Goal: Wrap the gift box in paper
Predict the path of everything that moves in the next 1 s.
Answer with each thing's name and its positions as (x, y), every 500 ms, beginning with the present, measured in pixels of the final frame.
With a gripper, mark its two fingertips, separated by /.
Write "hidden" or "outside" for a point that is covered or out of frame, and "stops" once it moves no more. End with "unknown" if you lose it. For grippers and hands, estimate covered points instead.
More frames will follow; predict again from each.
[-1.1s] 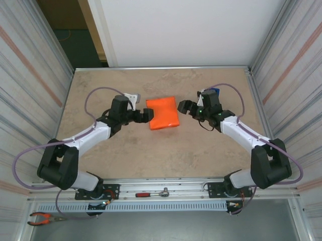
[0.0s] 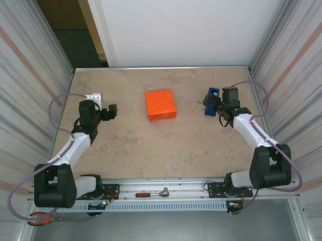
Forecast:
robot's left gripper: (96, 105)/(113, 105) (101, 113)/(118, 116) (104, 112)/(120, 116)
robot's right gripper: (207, 100)/(222, 108) (218, 114)/(235, 118) (216, 114)/(233, 116)

